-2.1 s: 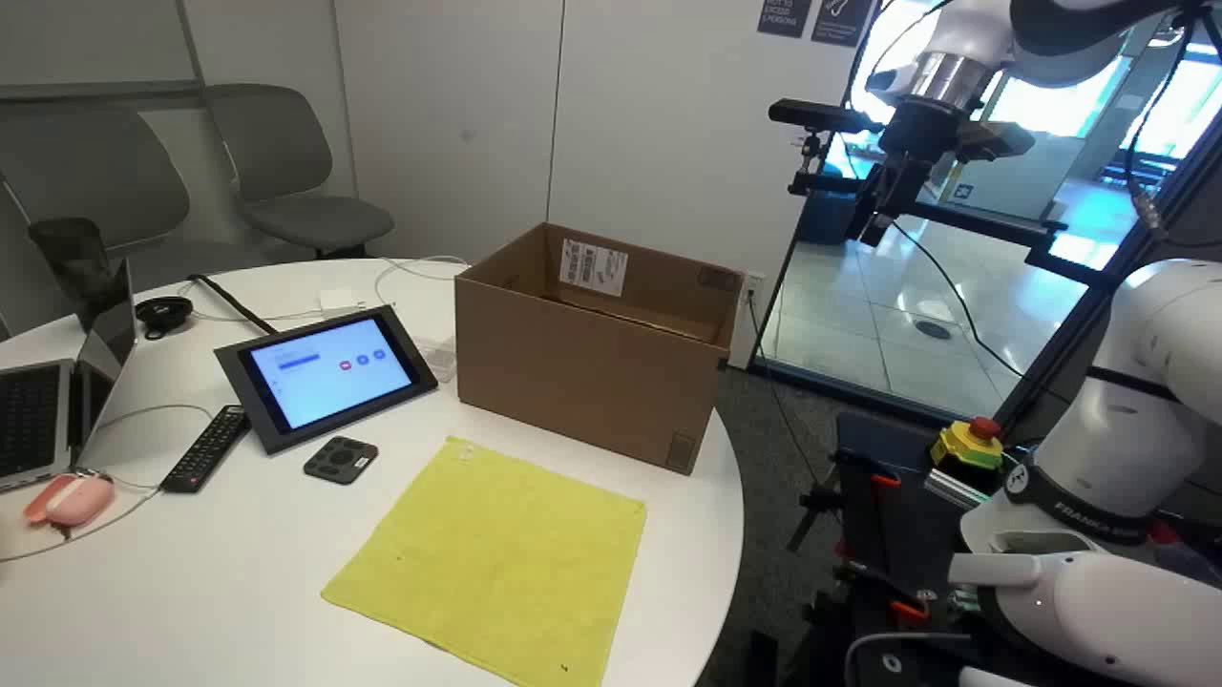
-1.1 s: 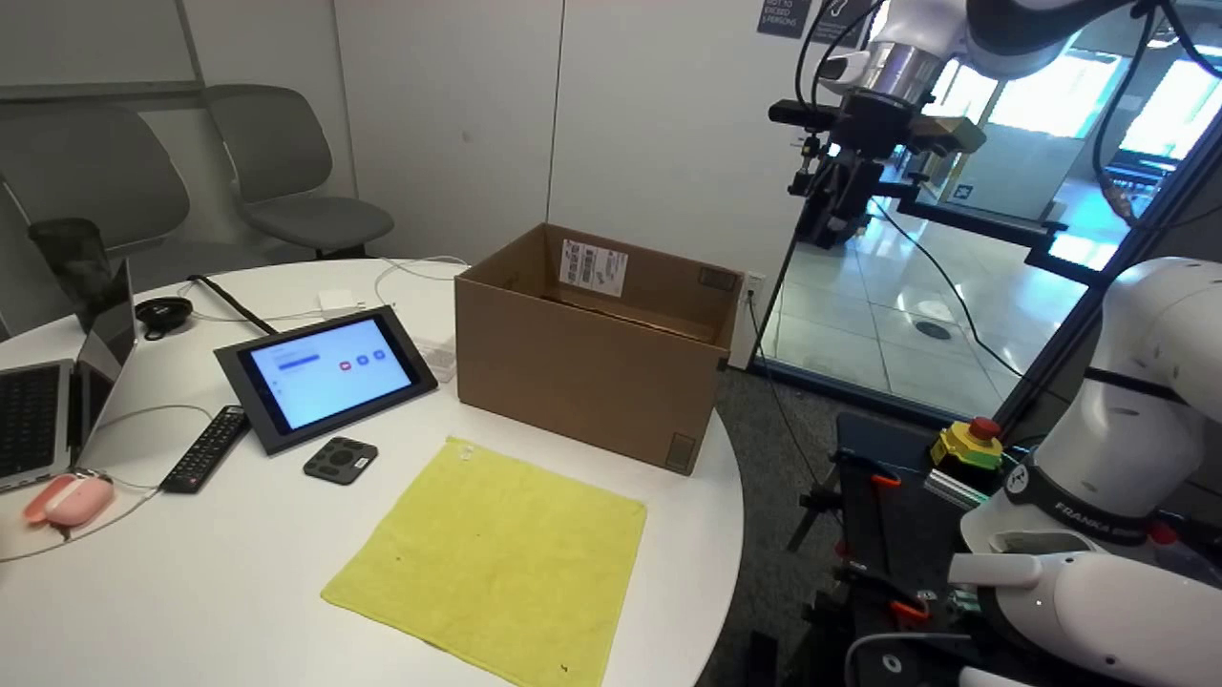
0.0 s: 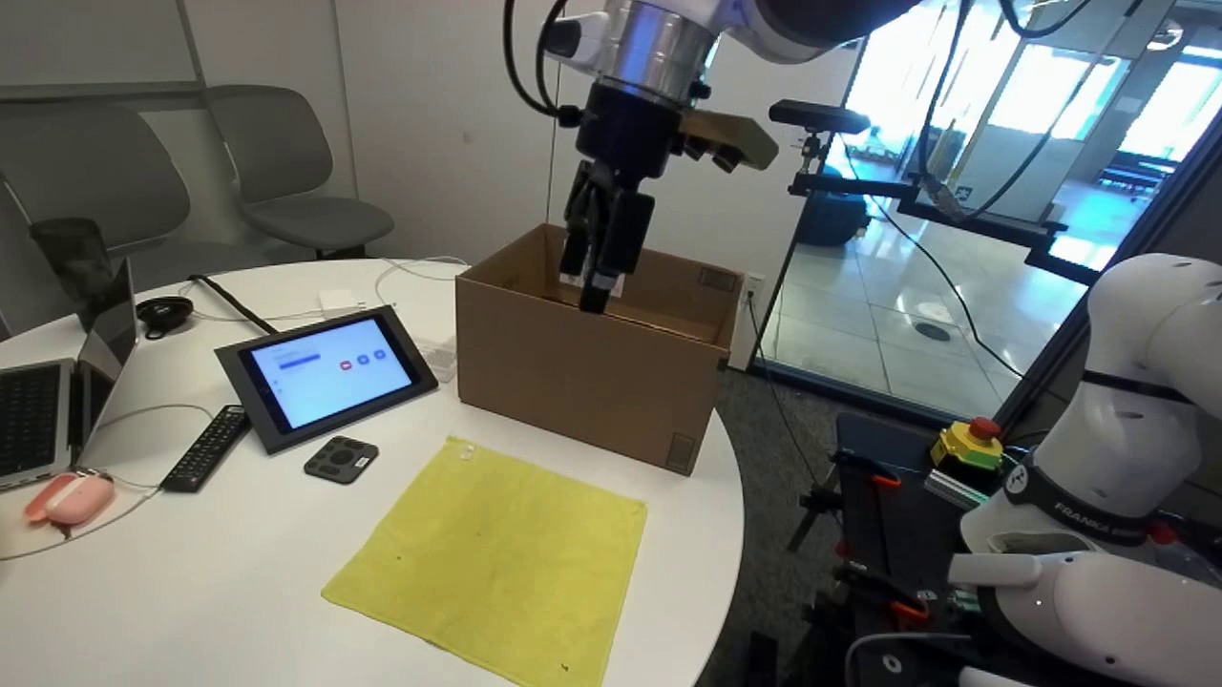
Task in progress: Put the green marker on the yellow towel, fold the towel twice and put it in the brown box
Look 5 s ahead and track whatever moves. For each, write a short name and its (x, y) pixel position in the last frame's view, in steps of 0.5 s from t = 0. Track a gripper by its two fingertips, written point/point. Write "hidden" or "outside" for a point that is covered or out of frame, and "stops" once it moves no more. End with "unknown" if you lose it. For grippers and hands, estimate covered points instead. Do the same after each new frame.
gripper: (566, 272)/(587, 309) (453, 346)/(476, 400) (395, 424)/(414, 482) (389, 516)/(407, 579) (385, 576)/(411, 644) (359, 656)/outside outside outside outside outside outside

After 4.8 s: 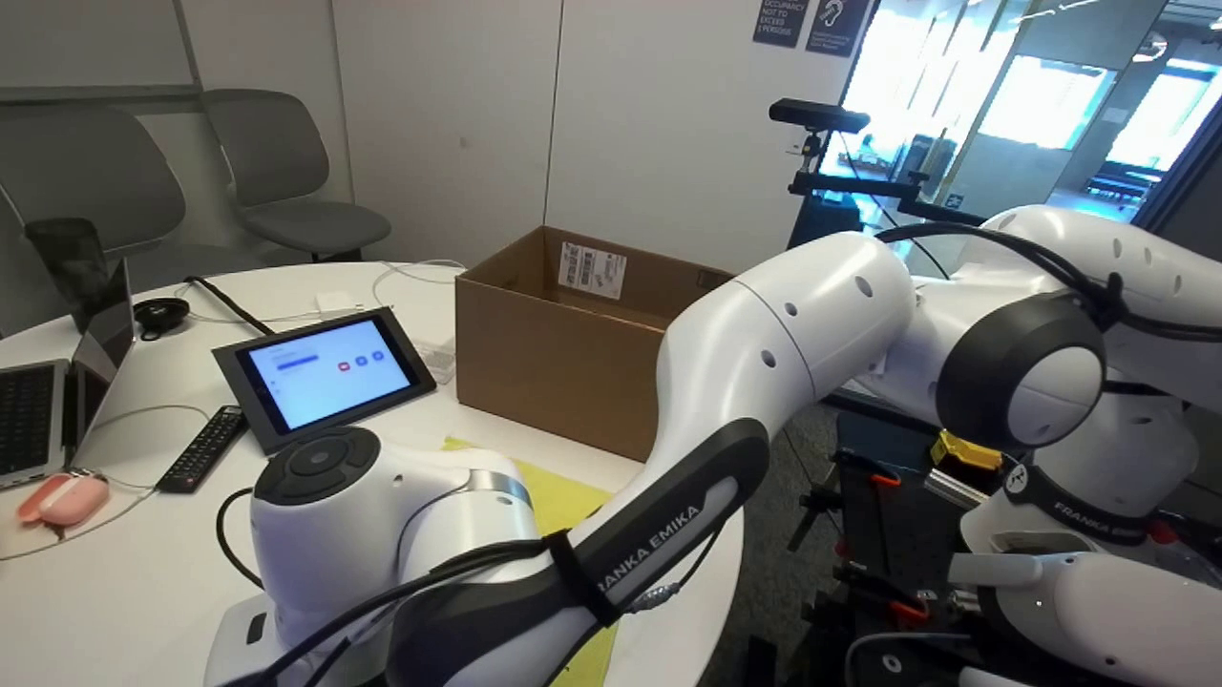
green marker: hidden (344, 658) (401, 555) (470, 523) (502, 519) (505, 526) (505, 535) stops
gripper: outside (355, 642)/(369, 651) (415, 537)/(424, 546) (475, 517)/(478, 526) (508, 516)/(506, 525) (515, 523)/(508, 531) (509, 532)/(500, 538) (508, 533)/(498, 538) (506, 539)/(497, 547) (511, 534)/(495, 551) (529, 500)/(498, 531)

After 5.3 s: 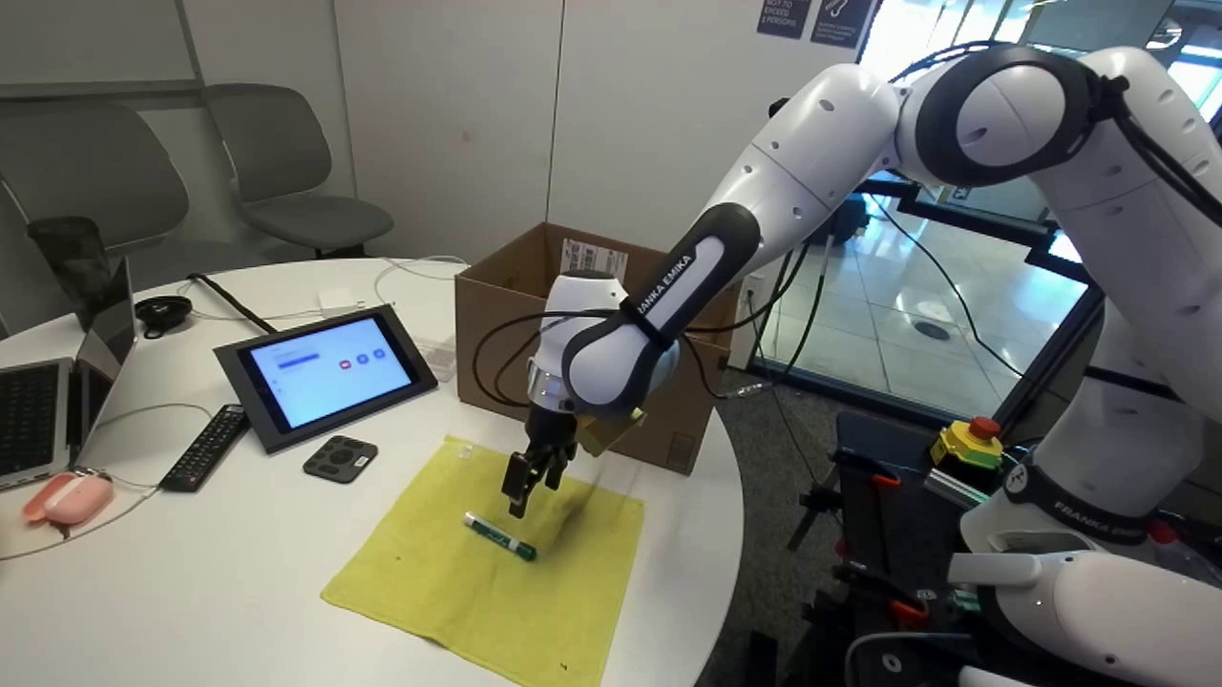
gripper: (550, 488)/(518, 514) (598, 482)/(567, 508) (624, 496)/(594, 527) (631, 509)/(601, 543) (639, 491)/(608, 522) (639, 496)/(608, 529) (633, 507)/(605, 537) (619, 518)/(609, 527) (612, 529)/(609, 531) (605, 524)/(603, 526) (590, 524)/(588, 527)

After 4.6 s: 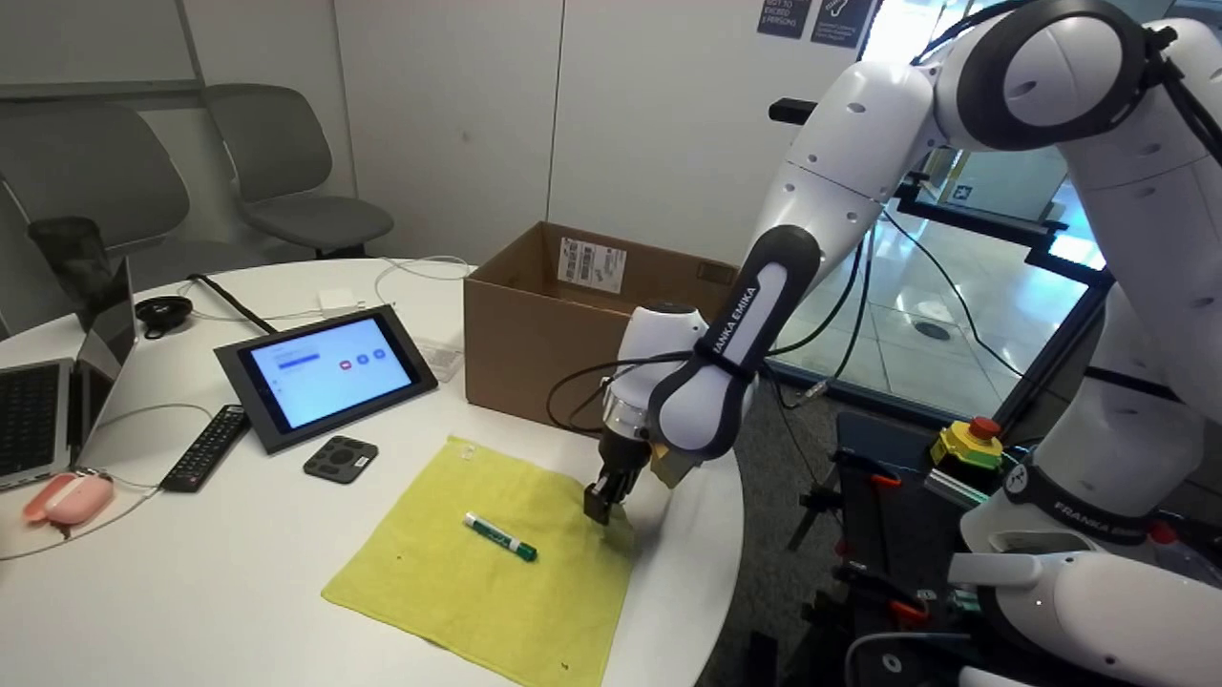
yellow towel: (493, 563) (486, 568) (479, 580) (475, 605) (478, 618) stops
gripper: (604, 521)/(601, 524) (584, 527)/(582, 529) (556, 565)/(555, 569) (576, 660)/(577, 665) outside (570, 667)/outside (588, 621)/(632, 674) (619, 594)/(680, 623) (625, 608)/(695, 618) (612, 633)/(683, 628) (593, 639)/(662, 631)

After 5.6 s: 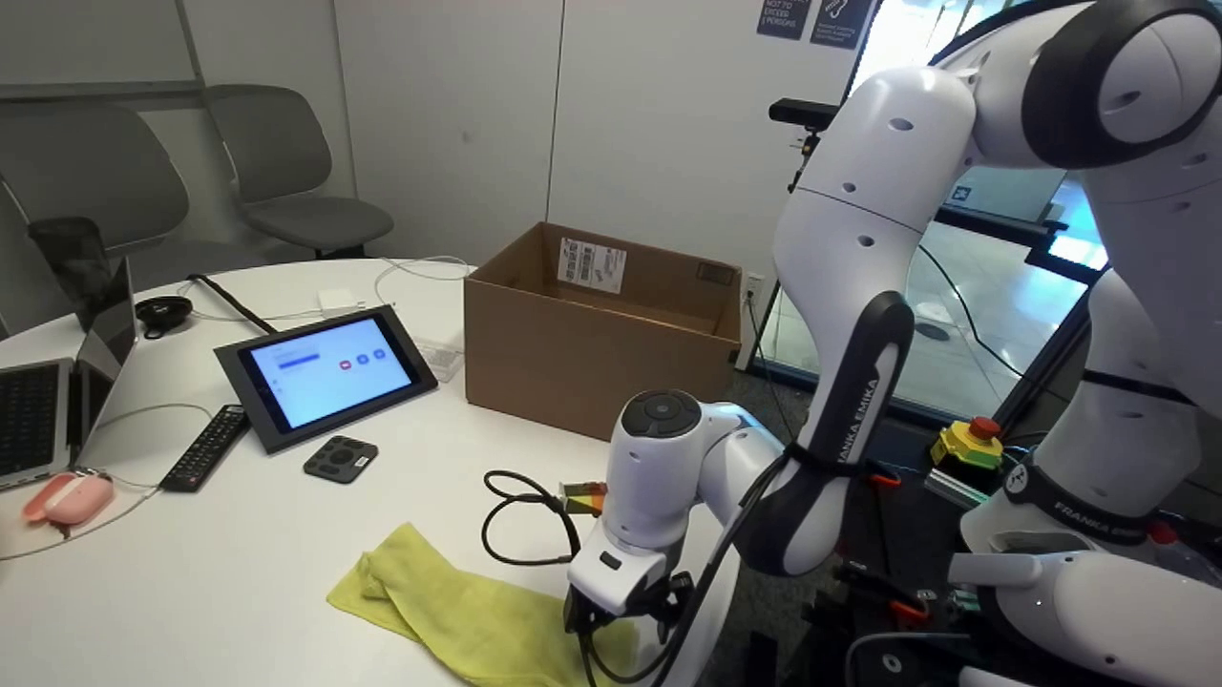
yellow towel: (481, 618) (480, 618) (483, 617) (490, 616) (501, 614) (514, 610) (503, 608) (487, 605) (471, 602) stops
gripper: (590, 644)/(658, 636) (588, 633)/(654, 632) (588, 628)/(643, 632) (605, 629)/(620, 631) (612, 622)/(617, 623) (630, 604)/(635, 605) (616, 590)/(621, 591) (565, 584)/(570, 587) (511, 594)/(517, 598) (498, 600)/(502, 604) (479, 579)/(501, 604)

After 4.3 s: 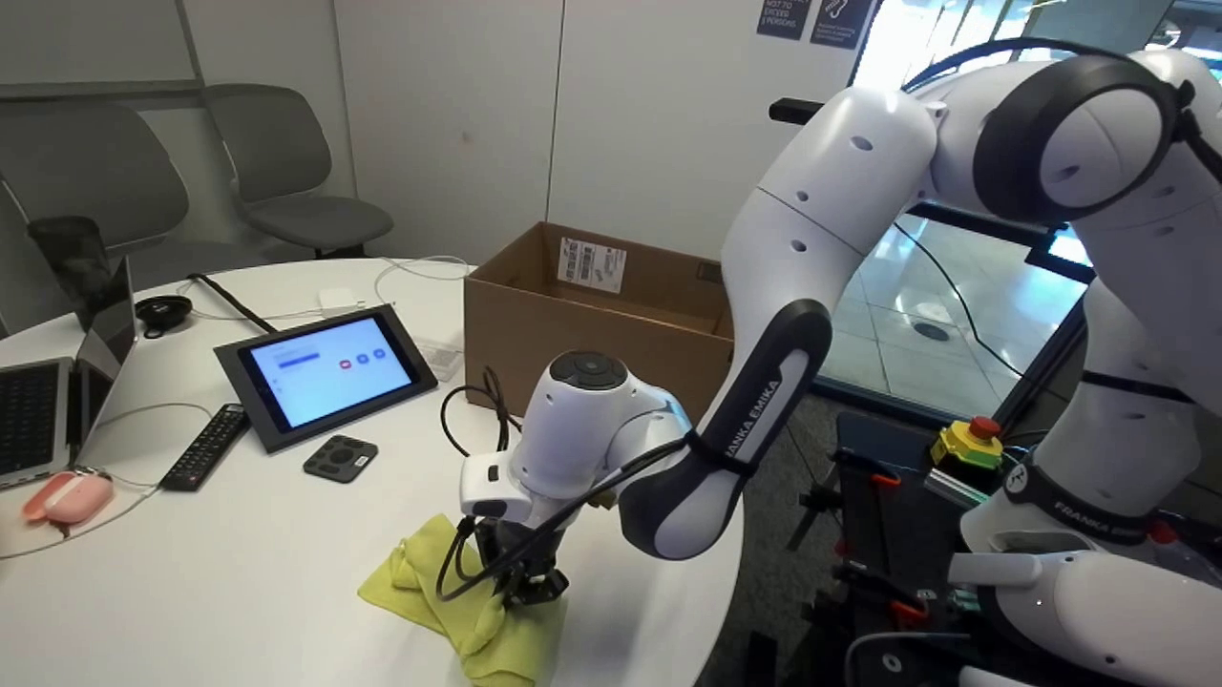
yellow towel: (468, 601) (466, 601) (464, 601) (464, 601) (464, 601) (464, 601) (464, 602) (464, 603) (460, 597) (452, 582) (443, 567)
gripper: (501, 600)/(505, 604) (486, 589)/(498, 603) (464, 551)/(500, 595) (449, 511)/(479, 563) (441, 495)/(455, 547) (435, 497)/(435, 547) (437, 515)/(432, 564) (440, 522)/(432, 570) (436, 526)/(428, 561) (429, 530)/(427, 535) (425, 516)/(423, 520)

